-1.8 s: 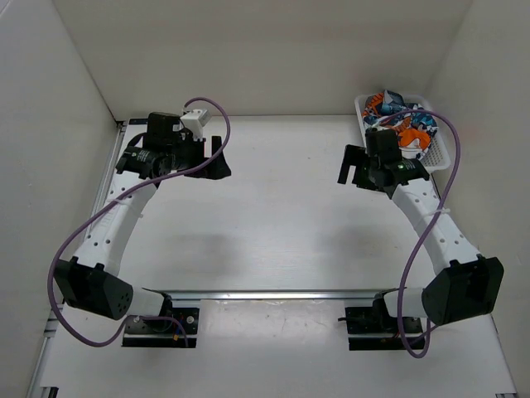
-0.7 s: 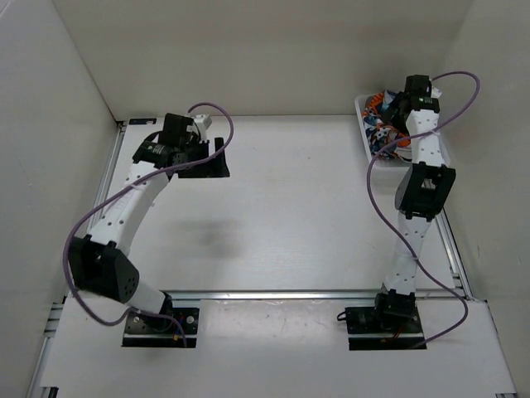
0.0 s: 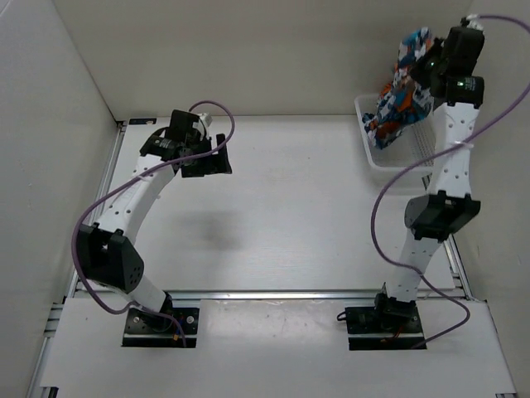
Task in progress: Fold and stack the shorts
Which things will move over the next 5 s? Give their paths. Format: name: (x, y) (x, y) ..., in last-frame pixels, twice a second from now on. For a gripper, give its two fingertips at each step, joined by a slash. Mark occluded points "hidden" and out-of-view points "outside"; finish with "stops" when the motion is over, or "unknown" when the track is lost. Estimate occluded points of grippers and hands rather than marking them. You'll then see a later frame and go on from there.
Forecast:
colorful patterned shorts: (402, 91) (345, 140) (318, 199) (306, 224) (280, 206) (257, 189) stops
robot's left gripper: (206, 174)/(231, 171) (169, 163)/(194, 153) (209, 194)/(233, 189) (246, 223)/(269, 221) (214, 163)/(215, 163) (179, 183)/(202, 171) (175, 239)/(193, 221) (197, 217)/(197, 217) (183, 220)/(201, 203) (184, 220)/(195, 210) (188, 216)/(189, 215)
robot's right gripper: (410, 68)/(410, 68) (349, 77)/(355, 78) (321, 172)/(340, 175) (319, 229)/(345, 233) (323, 218)/(351, 222) (324, 228)/(351, 233) (319, 244)/(344, 254) (311, 257)/(329, 276) (308, 250)/(324, 271) stops

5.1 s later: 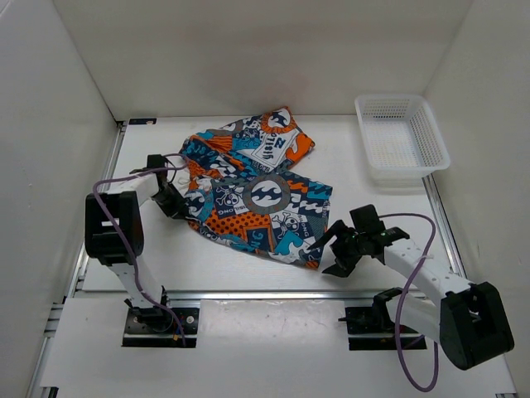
colorful patterned shorts: (257, 189) (257, 188) (254, 173) (272, 156) (301, 166) (307, 196) (275, 206) (266, 204) (265, 212) (261, 222) (258, 229)
robot's left gripper: (188, 217)/(188, 217) (188, 218)/(188, 217) (187, 204)/(188, 203) (190, 125)/(191, 125) (181, 122)/(182, 122) (205, 139)/(206, 139) (205, 157)/(206, 156) (203, 142)/(204, 141) (203, 151)/(204, 151) (191, 155)/(192, 154) (185, 191)/(186, 190)
robot's right gripper: (308, 249)/(322, 270) (301, 253)/(310, 269) (319, 215)/(319, 215) (374, 123)/(374, 123) (473, 97)/(473, 97) (405, 76)/(405, 76) (324, 115)/(324, 115) (324, 128)/(324, 128) (323, 150)/(323, 150) (288, 235)/(288, 235) (287, 277)/(287, 276)

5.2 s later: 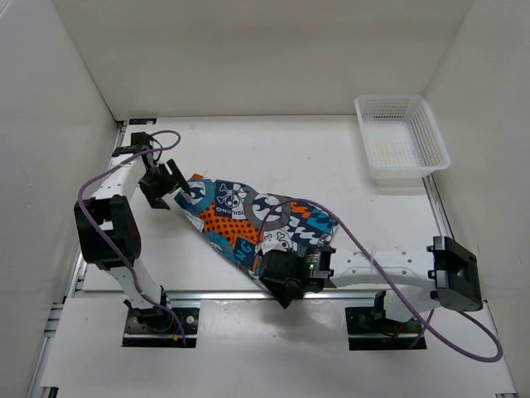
colorful patterned shorts: (258, 231) (258, 231) (260, 233) (247, 212) (247, 208) (251, 207) (247, 205) (217, 199) stops
robot's left gripper: (170, 207)/(189, 193) (171, 206)/(192, 192) (192, 208)/(201, 203) (166, 212)/(188, 198) (149, 223)/(167, 207) (174, 209)/(179, 205) (171, 202)/(174, 200) (149, 181)/(152, 180) (142, 186)/(153, 180) (125, 188)/(143, 174) (133, 220)/(147, 199)
robot's right gripper: (280, 298)/(296, 282) (296, 254)/(321, 253) (312, 249)/(326, 257) (301, 201)/(309, 205) (298, 168)/(324, 173) (308, 188)/(335, 193) (312, 189)/(340, 193) (313, 193)/(341, 197) (314, 199)/(342, 203) (311, 200)/(339, 204) (308, 201)/(335, 204)

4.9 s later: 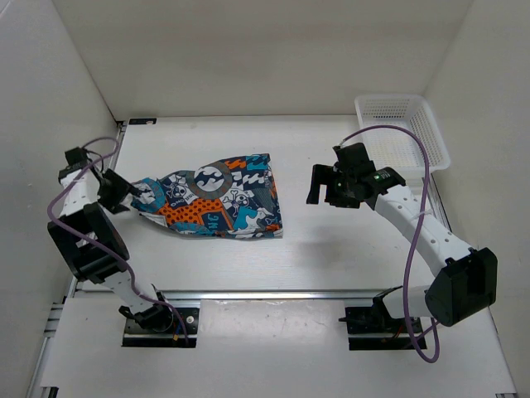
colorful patterned shorts: (216, 199) (216, 199) (212, 199) (210, 200) (203, 199) (218, 208) (231, 218) (239, 218) (241, 218) (243, 217) (245, 216)
robot's left gripper: (129, 208)/(139, 195) (139, 222)/(151, 203) (139, 213)/(151, 197) (145, 200)/(145, 200) (133, 177)/(134, 177) (181, 167)/(182, 167) (226, 201)/(227, 201) (235, 197)/(236, 197) (238, 200)/(238, 200) (250, 199)/(251, 198) (249, 202)/(269, 198)
robot's right gripper: (308, 201)/(335, 204) (307, 201)/(334, 203) (307, 202)/(334, 205) (306, 204)/(333, 206) (305, 204)/(332, 207) (305, 204)/(332, 207) (308, 207)/(334, 209) (282, 222)/(300, 226) (278, 232)/(279, 233) stops

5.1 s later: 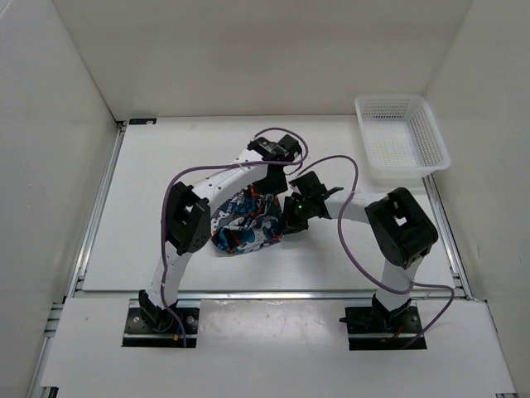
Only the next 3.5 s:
colorful patterned shorts: (245, 216) (244, 211) (245, 211) (255, 211) (263, 209) (261, 212) stops
robot's left gripper: (250, 198)/(272, 194) (237, 190)/(237, 190) (215, 222)/(215, 222) (227, 229)/(227, 229) (231, 226)/(231, 226) (237, 244)/(237, 244) (237, 220)/(237, 220) (180, 171)/(208, 160)
robot's right gripper: (277, 232)/(278, 233) (280, 225)/(298, 226) (262, 195)/(262, 195) (261, 210)/(262, 210) (275, 206)/(278, 206) (255, 233)/(257, 232) (257, 221)/(272, 220) (317, 180)/(350, 183)

